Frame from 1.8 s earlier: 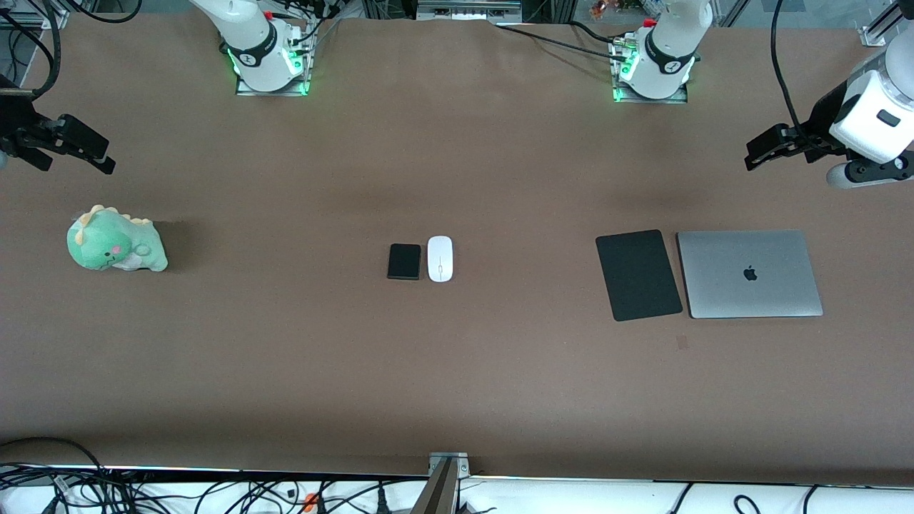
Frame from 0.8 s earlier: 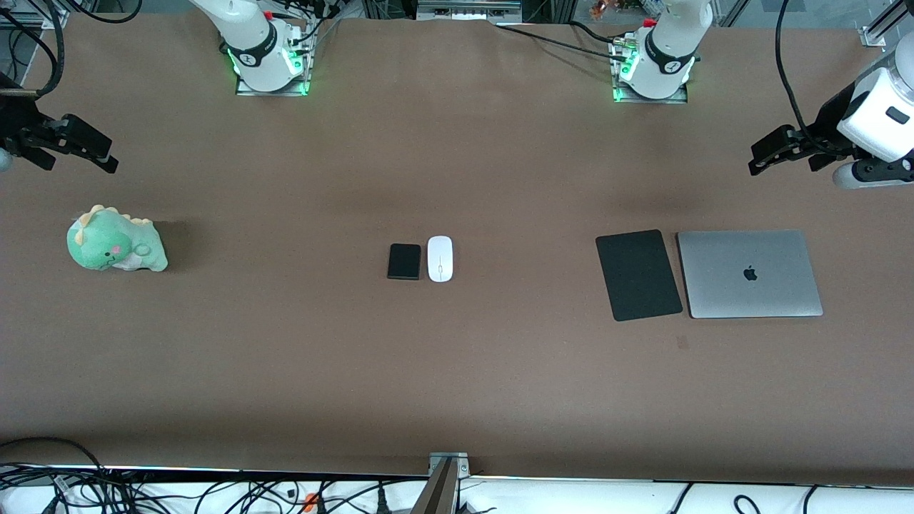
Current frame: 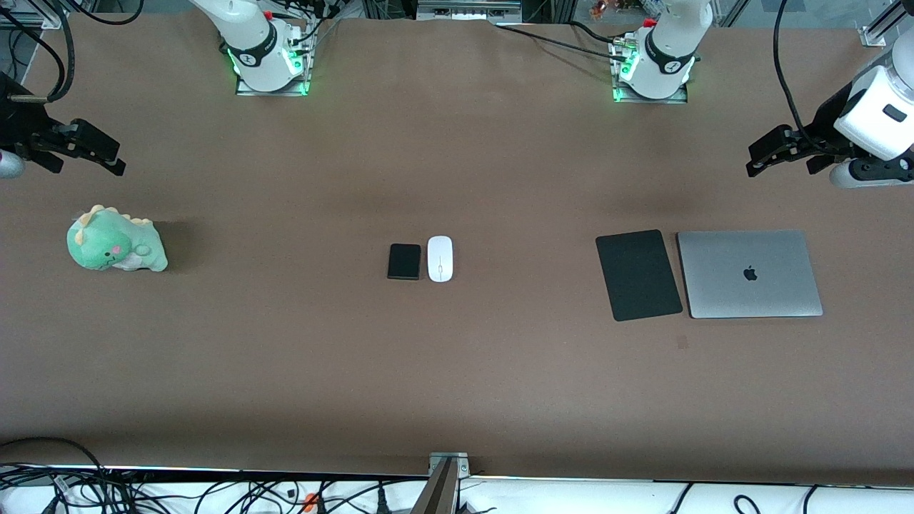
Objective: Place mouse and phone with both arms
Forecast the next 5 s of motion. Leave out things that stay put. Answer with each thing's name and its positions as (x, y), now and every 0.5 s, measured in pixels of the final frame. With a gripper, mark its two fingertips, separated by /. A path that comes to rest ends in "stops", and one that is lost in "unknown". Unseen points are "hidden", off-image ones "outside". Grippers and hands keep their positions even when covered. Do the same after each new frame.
robot's left gripper: (750, 171)/(806, 168) (748, 171)/(803, 168) (740, 173)/(795, 171) (699, 181)/(752, 181) (579, 221)/(624, 220) (484, 243)/(524, 237) (440, 246)/(479, 243) (427, 254)/(464, 251) (422, 254)/(458, 251) (424, 253)/(457, 252) (434, 261)/(457, 260)
robot's right gripper: (64, 169)/(120, 171) (70, 167)/(126, 169) (73, 165)/(129, 167) (75, 165)/(131, 167) (115, 181)/(167, 183) (165, 213)/(214, 216) (192, 235)/(238, 236) (201, 241)/(246, 242) stops

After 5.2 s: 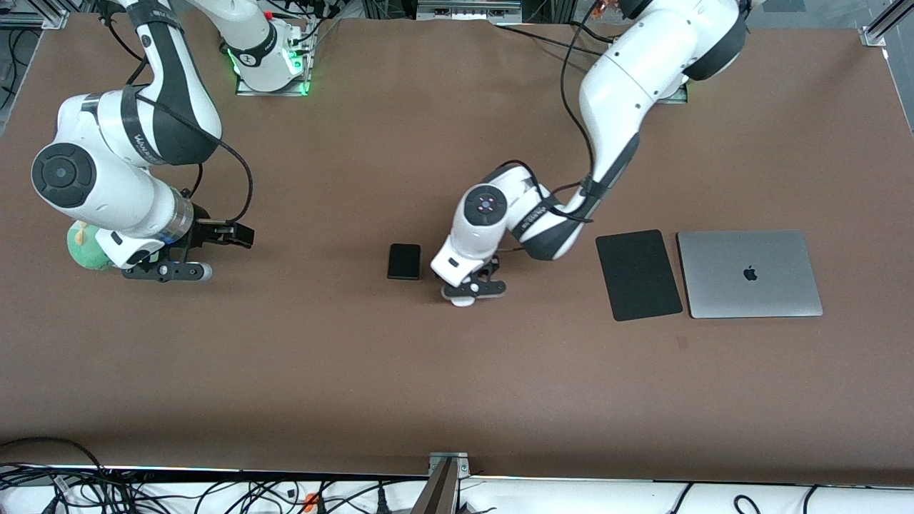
white computer mouse: (461, 283) (529, 297) (592, 283) (626, 274) (636, 273) stops
small black phone: (404, 261) (404, 261) (404, 261) (404, 261) (404, 261) (404, 261) (404, 261) (384, 268) (338, 282) (284, 285) (230, 273)
robot's left gripper: (448, 278)/(472, 276) (514, 292)/(539, 291) (575, 277)/(599, 273) (621, 266)/(644, 263) (624, 269)/(649, 266) (641, 283)/(678, 281) (673, 276)/(718, 274) (714, 242)/(766, 235) (757, 209)/(816, 200) (755, 196)/(815, 189) (755, 187)/(815, 179)
robot's right gripper: (202, 242)/(247, 243) (211, 247)/(256, 248) (283, 253)/(326, 257) (348, 258)/(388, 259) (384, 256)/(421, 256) (384, 260)/(420, 262) (388, 263)/(422, 265) (390, 265)/(420, 266) (345, 282)/(378, 281) (255, 293)/(289, 290) (210, 275)/(241, 273)

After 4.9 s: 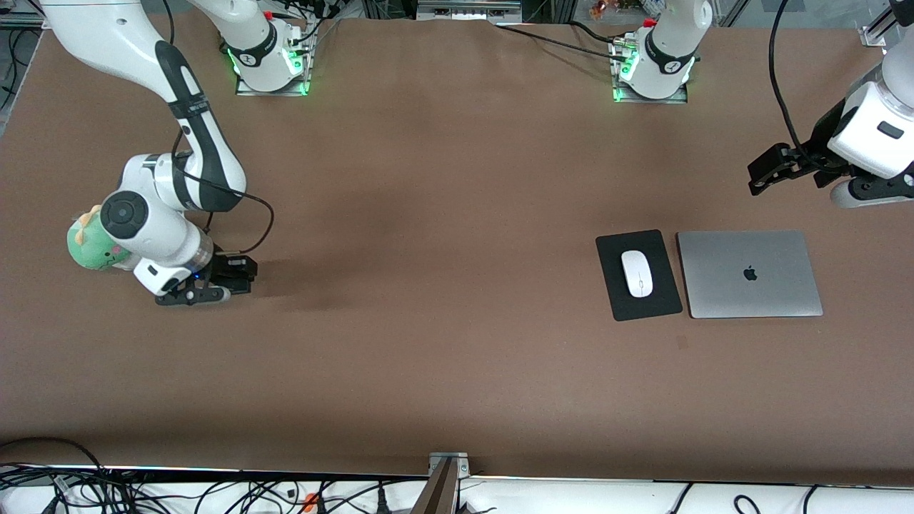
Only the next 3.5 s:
small black phone: (234, 276) (217, 264) stops
robot's right gripper: (216, 280)/(249, 277) (200, 268)/(231, 267) (203, 269)/(234, 267) (194, 267)/(231, 265) (153, 254)/(195, 251) (90, 215)/(142, 210) (50, 175)/(110, 170) (47, 173)/(107, 168)

